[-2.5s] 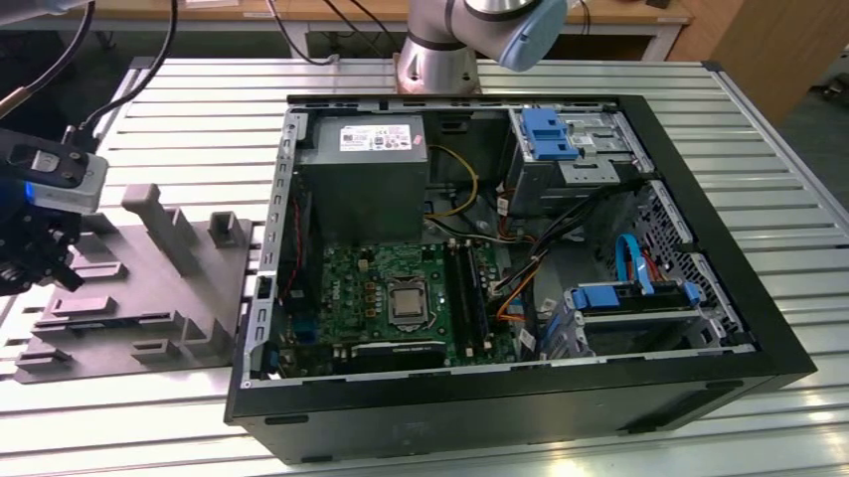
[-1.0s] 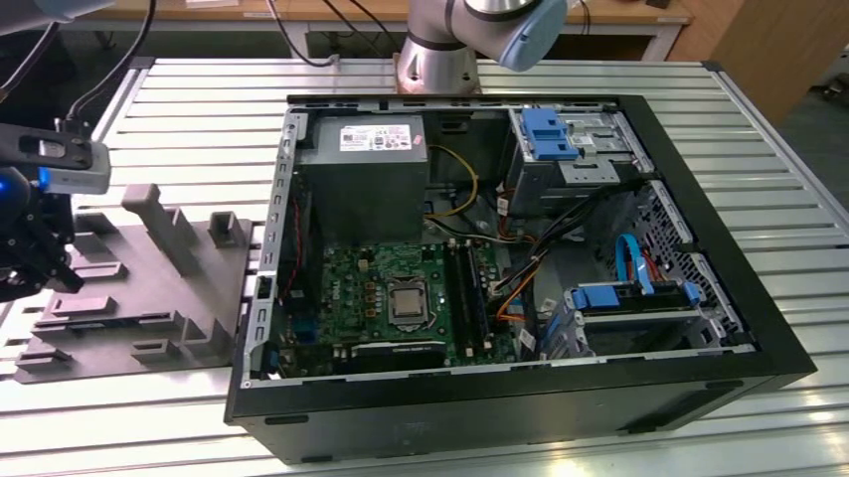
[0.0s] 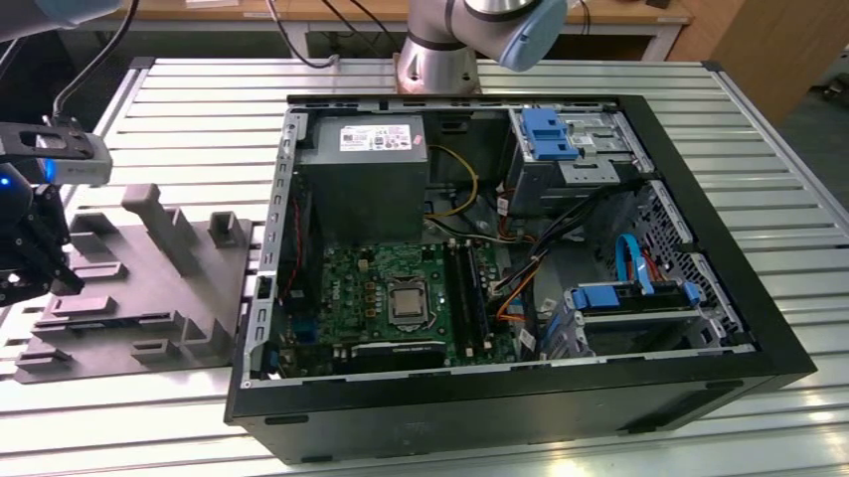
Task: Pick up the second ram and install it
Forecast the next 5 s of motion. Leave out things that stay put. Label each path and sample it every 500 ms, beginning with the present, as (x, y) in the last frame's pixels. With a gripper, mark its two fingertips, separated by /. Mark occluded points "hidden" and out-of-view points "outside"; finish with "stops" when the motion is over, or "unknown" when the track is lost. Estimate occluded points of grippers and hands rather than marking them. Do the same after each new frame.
gripper: (82, 301)/(82, 301) (82, 302)/(82, 302) (85, 302)/(85, 303) (88, 304)/(88, 305) (89, 308)/(89, 308) (91, 312)/(91, 312) (92, 313)/(91, 314) (93, 315)/(93, 315) (94, 316)/(94, 316) stops

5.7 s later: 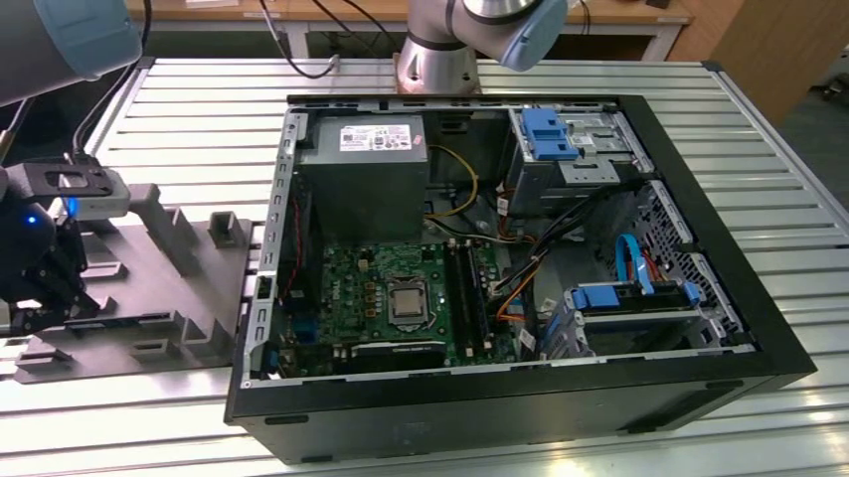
gripper: (98, 323)/(98, 323) (98, 324)/(98, 324) (98, 323)/(98, 324) (101, 315)/(95, 332) (104, 314)/(97, 337) (108, 317)/(101, 340) stops

